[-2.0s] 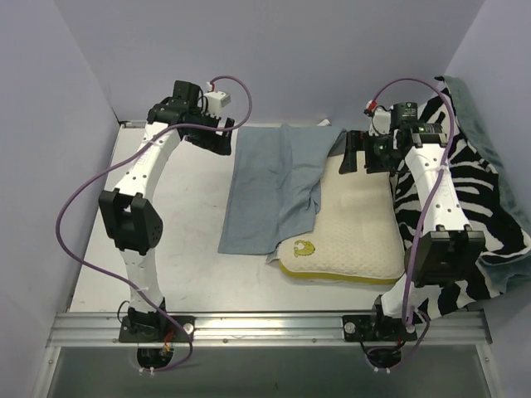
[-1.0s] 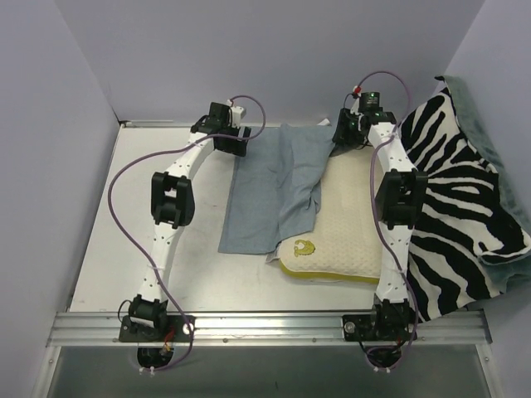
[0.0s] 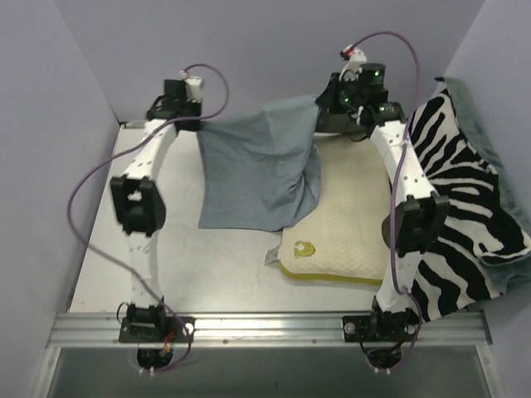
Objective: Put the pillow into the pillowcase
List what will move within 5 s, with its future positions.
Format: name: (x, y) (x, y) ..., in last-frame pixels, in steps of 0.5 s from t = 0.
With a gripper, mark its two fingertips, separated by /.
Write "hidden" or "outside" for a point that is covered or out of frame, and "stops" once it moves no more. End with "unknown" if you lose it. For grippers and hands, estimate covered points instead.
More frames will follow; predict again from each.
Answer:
blue-grey pillowcase: (263, 164) (227, 164) (220, 191) (217, 202) (212, 218) (202, 229) (198, 231) (190, 228) (188, 231) (180, 238) (175, 234)
robot's left gripper: (200, 125)/(200, 125) (155, 205)/(155, 205) (168, 193)/(179, 201) (186, 180)/(198, 185) (180, 208)/(180, 208) (188, 176)/(200, 190) (217, 158)/(230, 169) (180, 164)/(180, 164) (165, 182)/(165, 182) (120, 208)/(140, 211) (158, 194)/(174, 195)
robot's right gripper: (316, 101)/(318, 101) (245, 124)/(252, 119) (265, 161)/(282, 152) (270, 173)/(274, 172) (302, 145)/(304, 144) (273, 172)/(288, 170) (272, 181)/(289, 179) (253, 191)/(272, 185) (229, 200)/(247, 190) (228, 197)/(244, 185) (230, 206)/(234, 204)

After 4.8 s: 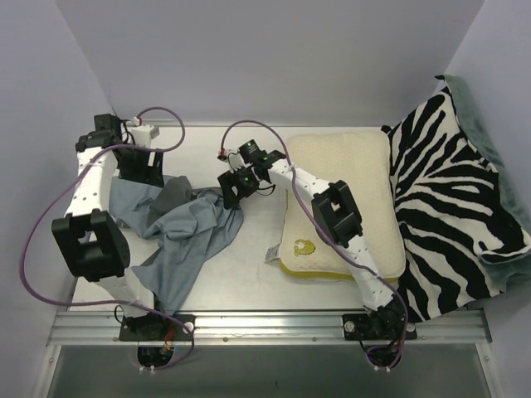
blue-grey pillowcase: (173, 234) (178, 233) (203, 227) (213, 224) (213, 224) (212, 219) (219, 213) (223, 212) (211, 237) (193, 250) (192, 250)
robot's left gripper: (144, 182)/(164, 186) (171, 195)/(171, 195) (152, 178)/(165, 180) (194, 181)/(203, 181) (203, 194)/(206, 194) (134, 170)/(134, 170) (131, 197)/(147, 198) (176, 185)/(190, 191) (152, 223)/(153, 223) (134, 213)/(150, 219) (171, 235)/(183, 240)
robot's right gripper: (226, 208)/(237, 200) (237, 203)/(238, 203) (255, 187)/(256, 187) (256, 191)/(257, 190) (257, 191)/(259, 190) (267, 195)/(269, 194) (275, 187)/(276, 186) (271, 190)/(272, 189) (264, 188)/(265, 187) (237, 193)/(239, 192) (236, 193)/(237, 192)

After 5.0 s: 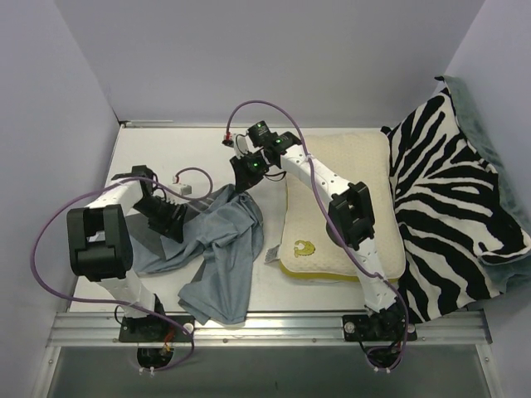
blue-grey pillowcase: (192, 250) (192, 250) (192, 250) (192, 250) (193, 250) (193, 250) (193, 250) (193, 251) (184, 238) (180, 232) (173, 213)
robot's left gripper: (172, 236)/(183, 241) (173, 230)/(176, 231) (181, 223)/(192, 229) (189, 237)/(189, 237) (149, 175)/(150, 175) (180, 221)/(191, 227) (189, 232)/(196, 236) (187, 235)/(187, 235) (148, 166)/(148, 166) (142, 156)/(142, 156) (95, 146)/(95, 146)
robot's right gripper: (236, 193)/(237, 192) (236, 196)/(237, 196) (236, 197)/(237, 196) (236, 197)/(238, 196) (242, 204)/(244, 203) (244, 203)/(245, 202) (244, 204)/(246, 203) (243, 207)/(250, 201) (259, 215)/(271, 210) (250, 224)/(255, 223) (252, 172)/(253, 171)

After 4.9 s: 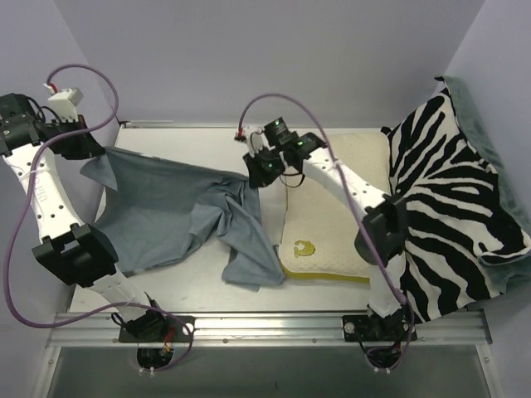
blue-grey pillowcase: (176, 216) (155, 192) (167, 184) (174, 185) (179, 187) (180, 191) (176, 191) (187, 188) (186, 184) (184, 179) (186, 179)
robot's left gripper: (104, 149)/(104, 149) (39, 141)/(39, 141) (42, 98)/(42, 98) (124, 114)/(124, 114) (117, 153)/(141, 156) (166, 237)/(172, 238) (114, 217)/(125, 217) (182, 194)/(194, 210) (165, 234)/(166, 235) (148, 202)/(153, 207) (153, 207)/(160, 212)
robot's right gripper: (252, 186)/(253, 184) (251, 183)/(251, 180) (253, 137)/(254, 135) (256, 130)/(258, 128) (272, 165)/(285, 146) (270, 215)/(279, 196) (265, 201)/(267, 198) (291, 176)/(292, 175) (281, 152)/(282, 152) (277, 167)/(290, 165) (265, 180)/(271, 175)

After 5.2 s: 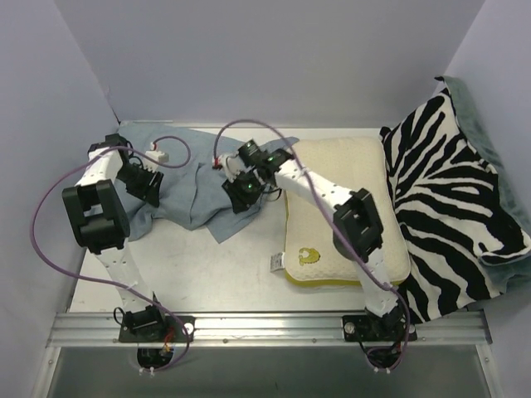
blue-grey pillowcase: (187, 179) (187, 180) (194, 205) (186, 212) (183, 213) stops
cream pillow with yellow edge: (342, 214) (342, 214) (343, 215) (344, 215) (344, 215) (344, 215) (344, 215) (344, 215) (340, 218) (321, 189) (323, 209)
robot's left gripper: (150, 201)/(159, 205) (144, 200)/(154, 203) (134, 209)/(145, 213) (134, 215)/(145, 219) (192, 170)/(200, 173) (154, 165)/(168, 166) (157, 148)/(177, 152) (154, 162)/(175, 165) (139, 168)/(162, 170) (139, 166)/(160, 165) (195, 187)/(213, 192)
robot's right gripper: (236, 211)/(239, 207) (237, 231)/(240, 226) (284, 268)/(285, 263) (269, 197)/(277, 191) (254, 210)/(260, 206) (247, 228)/(257, 221) (308, 148)/(337, 145) (324, 173)/(352, 174) (324, 182)/(326, 182) (296, 160)/(297, 158) (296, 201)/(297, 199)

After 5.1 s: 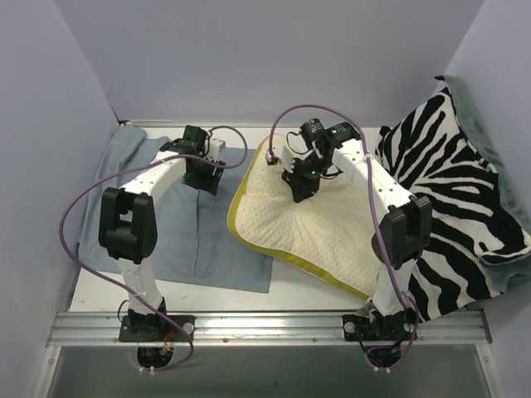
blue-grey pillowcase: (181, 216) (181, 216) (181, 216) (188, 219) (196, 222) (204, 224) (205, 219) (205, 216) (205, 206) (209, 200) (211, 198)
cream pillow with yellow edge: (324, 216) (326, 218) (329, 215) (332, 218) (335, 221) (333, 227) (313, 241) (310, 239) (310, 230) stops
robot's left gripper: (199, 188)/(215, 194) (192, 184)/(204, 188) (195, 180)/(195, 180) (195, 178)/(203, 180) (207, 182)/(207, 182) (252, 195)/(252, 195) (238, 169)/(238, 169) (234, 195)/(234, 195) (224, 194)/(231, 200) (208, 213)/(221, 220) (205, 209)/(205, 209)
robot's right gripper: (296, 201)/(296, 199) (299, 204)/(299, 202) (303, 201)/(304, 200) (305, 202)/(306, 200) (306, 206)/(306, 204) (310, 215)/(310, 213) (283, 240)/(283, 238) (276, 206)/(277, 205) (278, 198)/(279, 198) (279, 201)/(280, 200) (284, 200)/(286, 199)

